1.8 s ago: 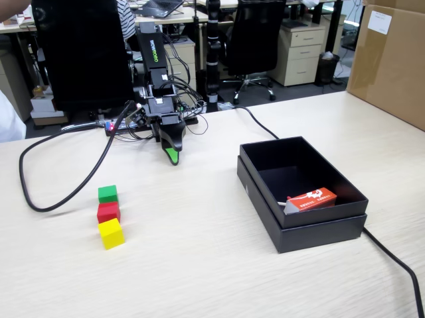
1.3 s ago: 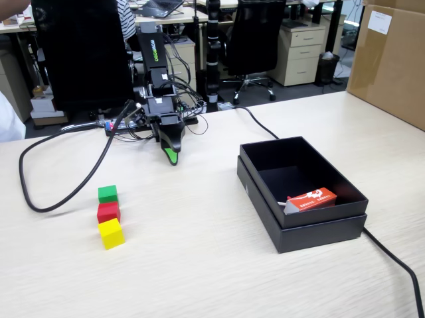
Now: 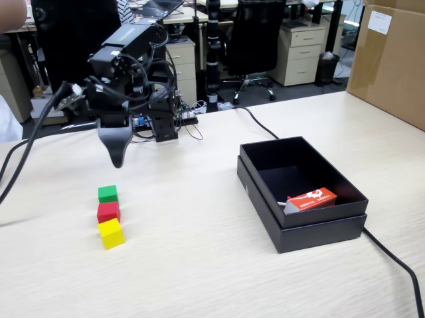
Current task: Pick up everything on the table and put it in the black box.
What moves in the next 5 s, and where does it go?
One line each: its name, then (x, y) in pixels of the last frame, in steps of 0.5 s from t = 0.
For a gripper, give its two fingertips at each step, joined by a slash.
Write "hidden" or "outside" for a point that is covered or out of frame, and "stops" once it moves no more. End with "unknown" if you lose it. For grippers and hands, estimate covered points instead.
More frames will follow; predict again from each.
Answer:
green cube: (108, 195) (108, 195) (109, 194) (109, 191) (106, 189) (159, 131) (276, 108) (291, 163) (291, 169) (291, 175) (292, 176)
black robot gripper: (122, 155)/(118, 167) (112, 179)/(108, 190) (110, 186)/(106, 196) (110, 188)/(108, 198) (106, 186)/(102, 196) (159, 129)/(161, 135) (266, 113)/(286, 109) (284, 160)/(305, 150) (250, 144)/(271, 134) (217, 127)/(236, 117) (163, 148)/(170, 151)

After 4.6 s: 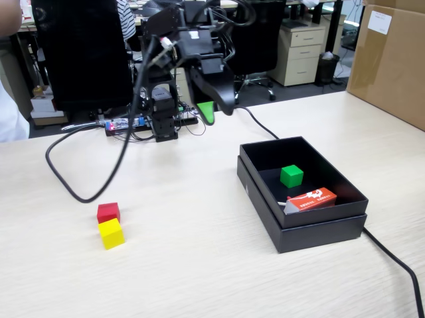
red cube: (109, 214) (109, 214) (109, 214) (109, 214) (109, 214) (113, 207) (117, 201) (183, 165) (272, 127) (288, 155) (290, 157)
black robot gripper: (210, 124)/(229, 114) (151, 155)/(155, 160) (123, 175)/(119, 188) (116, 189)/(109, 204) (108, 203)/(99, 221) (112, 201)/(105, 217) (115, 199)/(111, 213) (178, 167)/(184, 175) (264, 132)/(283, 131) (271, 156)/(290, 152) (224, 160)/(236, 161)

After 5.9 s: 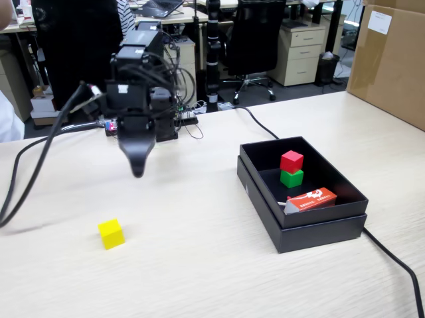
yellow cube: (112, 234) (112, 234) (112, 234) (111, 232) (138, 207) (206, 151) (248, 149) (273, 182) (277, 185) stops
black robot gripper: (139, 166)/(138, 177) (122, 196)/(119, 212) (116, 217)/(112, 238) (114, 225)/(113, 245) (138, 206)/(141, 218) (203, 153)/(216, 159) (243, 151)/(259, 155) (268, 184)/(282, 189) (270, 153)/(299, 146) (187, 138)/(195, 123) (174, 153)/(176, 144)

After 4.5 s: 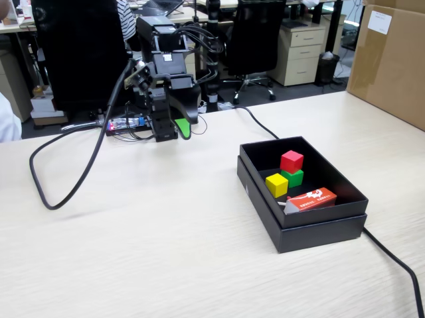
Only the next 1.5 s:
black robot gripper: (187, 138)/(195, 123) (174, 153)/(176, 144) (175, 164)/(177, 147) (176, 166)/(178, 147)

